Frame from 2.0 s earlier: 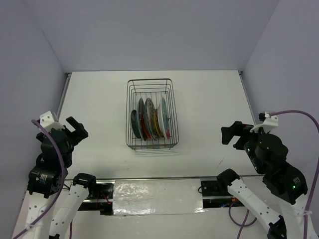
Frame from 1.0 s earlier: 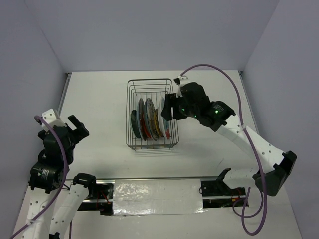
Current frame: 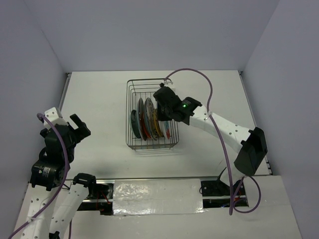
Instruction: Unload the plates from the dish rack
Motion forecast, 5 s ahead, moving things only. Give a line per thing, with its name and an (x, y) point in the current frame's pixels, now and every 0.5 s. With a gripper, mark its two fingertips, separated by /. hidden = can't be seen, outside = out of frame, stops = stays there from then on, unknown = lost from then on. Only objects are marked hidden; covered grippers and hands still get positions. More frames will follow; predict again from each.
red and teal plate: (163, 118) (165, 106) (195, 75) (203, 96) (208, 98) stops
robot's left gripper: (65, 132)/(84, 123) (65, 132)/(84, 123) (65, 132)/(84, 123) (67, 131)/(85, 122) (68, 130)/(87, 122) (74, 113)/(94, 106) (125, 107)/(144, 107) (129, 111)/(140, 111) (134, 113)/(139, 113) (136, 113)/(137, 113) (135, 109)/(137, 109)
robot's right gripper: (159, 116)/(160, 116) (162, 102)/(163, 102) (196, 74)/(197, 74) (196, 90)/(197, 90) (195, 96)/(202, 94) (188, 90)/(205, 90) (199, 109)/(217, 112) (200, 118)/(217, 121) (200, 118)/(217, 121) stops

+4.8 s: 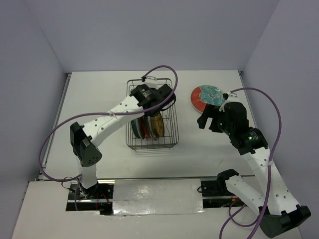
large dark teal plate: (141, 117) (138, 112) (134, 105) (129, 97) (141, 98) (154, 108) (161, 113) (161, 114) (175, 106) (200, 100) (210, 97)
robot's left gripper: (135, 109)/(137, 110) (132, 104)/(134, 104) (123, 93)/(125, 94) (105, 86)/(107, 86) (121, 90)/(122, 90) (139, 100)/(141, 100) (142, 98)/(143, 98) (137, 100)/(139, 100) (116, 92)/(133, 87) (103, 112)/(123, 113) (106, 118)/(125, 120)
robot's right gripper: (198, 120)/(215, 122) (198, 120)/(215, 123) (196, 120)/(213, 123) (182, 113)/(195, 113) (174, 103)/(182, 101) (173, 103)/(181, 102) (177, 107)/(186, 105) (174, 114)/(175, 114) (190, 108)/(190, 109) (220, 99)/(220, 100) (218, 102)/(219, 103)

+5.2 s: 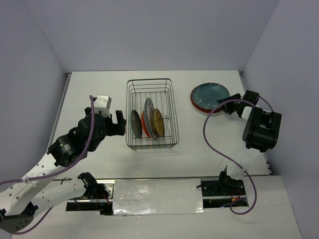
blue and white floral plate: (151, 118) (151, 118) (151, 118) (151, 118) (151, 118) (151, 118) (151, 118) (150, 118) (148, 114) (142, 106) (145, 110)
robot's left gripper: (106, 118)/(125, 120) (106, 119)/(125, 121) (106, 119)/(125, 122) (108, 120)/(127, 122) (119, 109)/(138, 110) (135, 108)/(151, 108) (141, 113)/(146, 113) (143, 113)/(145, 113) (141, 106)/(143, 106) (130, 95)/(132, 95) (120, 108)/(122, 108)
robot's right gripper: (218, 100)/(219, 104) (213, 96)/(222, 107) (209, 106)/(221, 114) (204, 105)/(217, 113) (208, 110)/(222, 118) (205, 110)/(222, 116) (204, 116)/(220, 121) (203, 116)/(220, 121) (202, 117)/(218, 122) (199, 117)/(214, 121) (179, 115)/(187, 114)

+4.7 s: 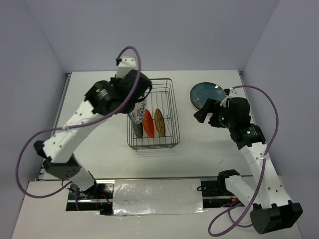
blue and white floral plate: (137, 102) (149, 114) (157, 117) (181, 109) (206, 99) (208, 99) (208, 98) (208, 98) (207, 95) stops
robot's left gripper: (122, 93)/(125, 93) (126, 111)/(128, 111) (139, 111)/(140, 112) (118, 104)/(135, 101) (102, 124)/(121, 124) (103, 125)/(122, 126) (104, 126)/(123, 127) (104, 126)/(123, 127) (104, 126)/(123, 128) (105, 127)/(124, 128) (99, 128)/(118, 127)
robot's right gripper: (195, 114)/(209, 118) (177, 114)/(184, 112) (176, 113)/(176, 113) (190, 113)/(190, 113) (217, 107)/(218, 108) (220, 102)/(220, 103) (217, 98)/(220, 107) (213, 99)/(221, 110) (211, 100)/(220, 109) (208, 105)/(219, 114) (201, 97)/(215, 104)

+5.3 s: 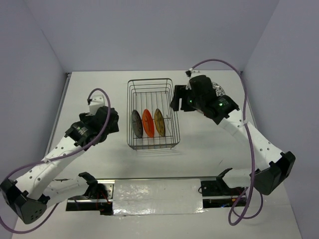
small yellow patterned plate: (159, 122) (159, 122) (159, 122) (159, 122) (161, 112) (180, 105) (211, 130) (212, 133) (212, 133) (212, 133) hidden
robot's left gripper: (92, 128)/(111, 124) (81, 129)/(100, 124) (86, 128)/(106, 125) stops
robot's right gripper: (171, 105)/(184, 104) (152, 122)/(162, 120) (154, 124)/(157, 123) (154, 122)/(155, 122) (151, 111)/(152, 111) (183, 99)/(184, 99) (204, 126)/(205, 126) (193, 126)/(203, 127) (140, 107)/(156, 106) (139, 116)/(148, 115) (142, 122)/(147, 122)

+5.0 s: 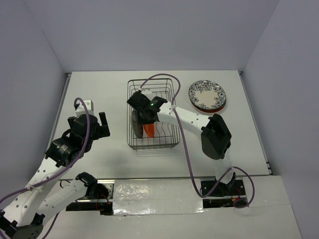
small orange plate: (148, 123) (147, 123) (155, 109) (210, 123) (215, 131) stops
robot's left gripper: (86, 128)/(106, 125) (86, 128)/(106, 125) (86, 128)/(106, 125) (87, 128)/(106, 125) (87, 128)/(106, 125) (87, 127)/(107, 125) (87, 127)/(107, 125) (80, 129)/(100, 125) stops
robot's right gripper: (142, 122)/(147, 122) (144, 122)/(145, 122) (150, 107)/(152, 107) (207, 117)/(208, 117) (210, 126)/(211, 126) (205, 126)/(214, 126) (181, 115)/(197, 116) (122, 119)/(137, 117) (129, 123)/(136, 122) (130, 124)/(130, 124) (129, 123)/(129, 123)

